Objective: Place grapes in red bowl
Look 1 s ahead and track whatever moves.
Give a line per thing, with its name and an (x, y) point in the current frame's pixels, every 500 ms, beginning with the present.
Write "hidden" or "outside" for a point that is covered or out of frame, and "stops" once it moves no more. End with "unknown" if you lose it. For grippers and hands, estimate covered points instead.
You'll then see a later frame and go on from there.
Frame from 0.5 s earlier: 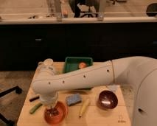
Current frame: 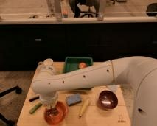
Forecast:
bunch of dark grapes: (52, 112) (55, 117) (55, 117)

